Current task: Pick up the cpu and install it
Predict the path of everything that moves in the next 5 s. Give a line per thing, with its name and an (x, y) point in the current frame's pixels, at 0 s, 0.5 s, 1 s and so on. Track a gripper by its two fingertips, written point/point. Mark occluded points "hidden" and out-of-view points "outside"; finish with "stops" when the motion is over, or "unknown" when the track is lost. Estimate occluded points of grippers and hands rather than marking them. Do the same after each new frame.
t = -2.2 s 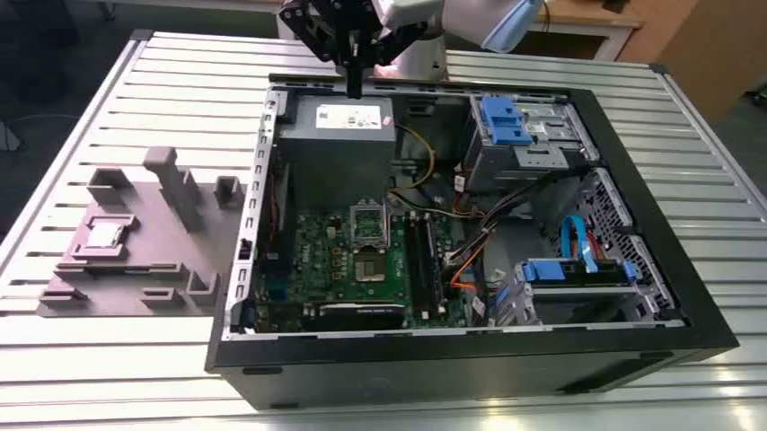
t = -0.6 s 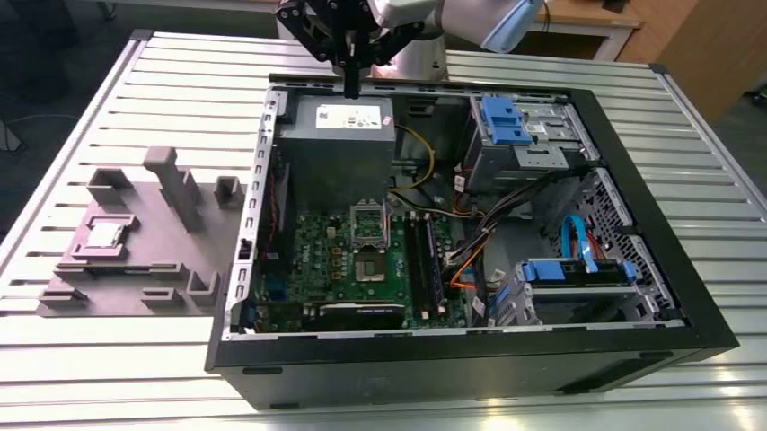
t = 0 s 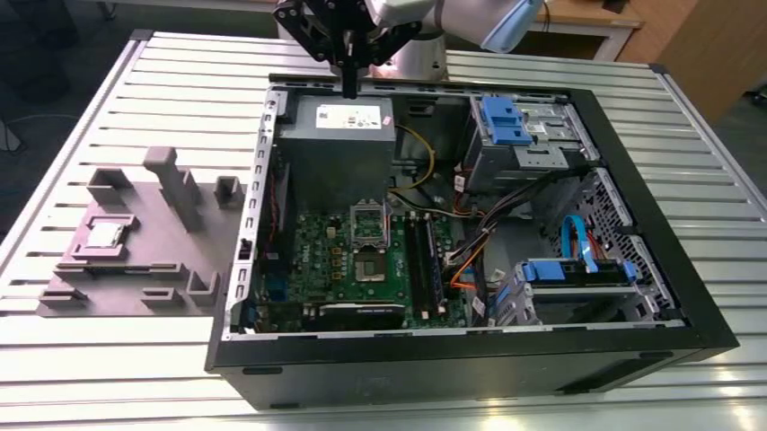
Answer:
gripper: (351, 98)/(351, 98) (350, 98)/(350, 98) (349, 98)/(349, 98) (346, 98)/(345, 98) (343, 98)/(343, 98) (343, 98)/(343, 98) (341, 98)/(340, 98) (338, 98)/(338, 98) stops

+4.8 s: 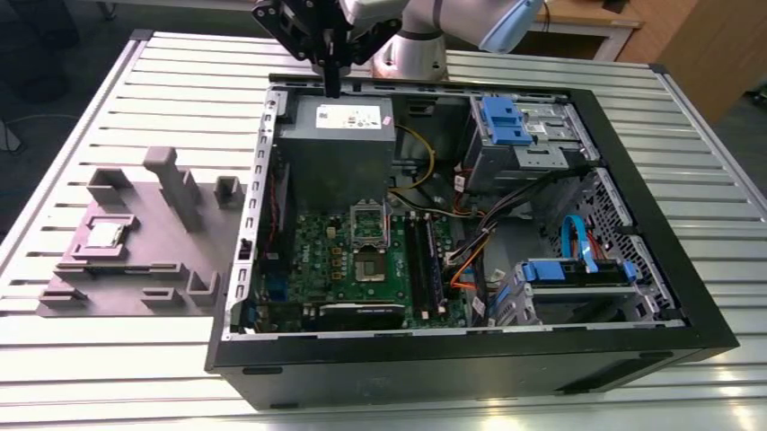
gripper: (334, 98)/(334, 98) (330, 98)/(330, 98) (322, 98)/(322, 98) (313, 98)/(313, 98) (309, 98)/(309, 98) (309, 98)/(308, 98) (308, 98)/(307, 98) (304, 97)/(304, 97) (298, 97)/(298, 97) (291, 97)/(291, 97) (284, 97)/(284, 97)

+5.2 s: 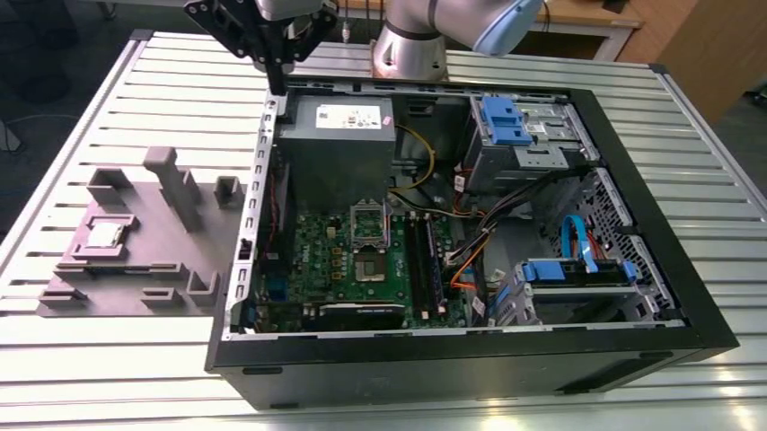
gripper: (281, 97)/(281, 97) (274, 97)/(274, 97) (267, 97)/(267, 97) (259, 97)/(258, 97) (249, 97)/(249, 97) (240, 97)/(239, 97) (228, 96)/(228, 96) (216, 96)/(215, 96) (202, 96)/(201, 96) (191, 96)/(190, 96) (184, 96)/(184, 96)

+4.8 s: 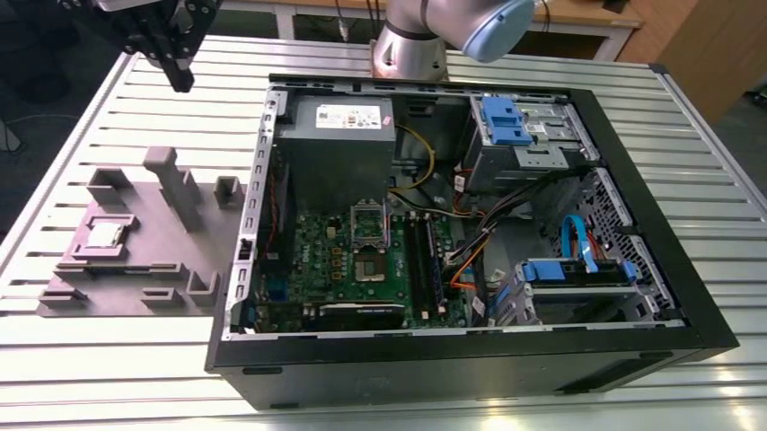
gripper: (186, 96)/(186, 96) (183, 96)/(183, 96) (183, 96)/(183, 96) (180, 96)/(180, 96) (175, 96)/(175, 96) (168, 96)/(168, 96) (161, 96)/(161, 96) (155, 95)/(155, 95) stops

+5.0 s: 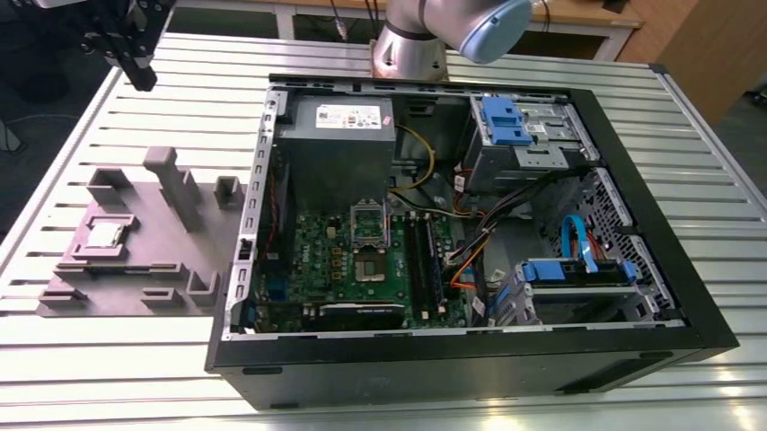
gripper: (149, 96)/(149, 96) (146, 98)/(146, 98) (141, 103)/(141, 103) (138, 110)/(138, 110) (134, 119)/(133, 119) (129, 126)/(128, 126) (123, 130)/(123, 130) (120, 137)/(120, 137) (115, 142)/(115, 142) (111, 146)/(110, 146) (108, 150)/(108, 150)

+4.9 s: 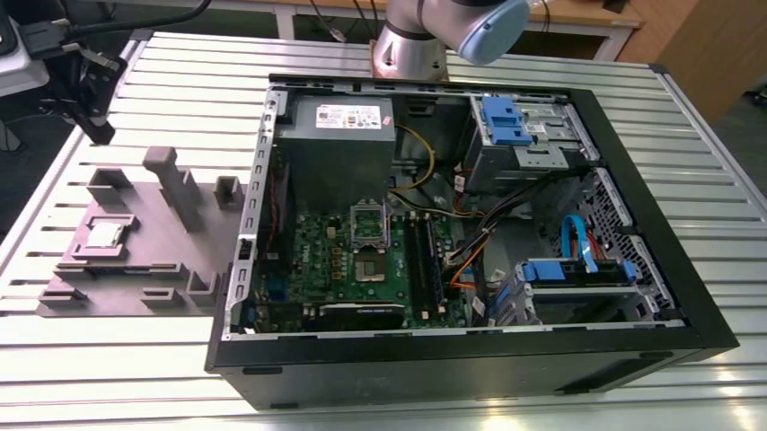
gripper: (109, 150)/(108, 150) (106, 154)/(106, 154) (104, 158)/(104, 158) (103, 159)/(103, 159) (104, 160)/(104, 160) (106, 163)/(106, 163) (106, 164)/(106, 164) (106, 164)/(106, 164) (104, 166)/(104, 166) stops

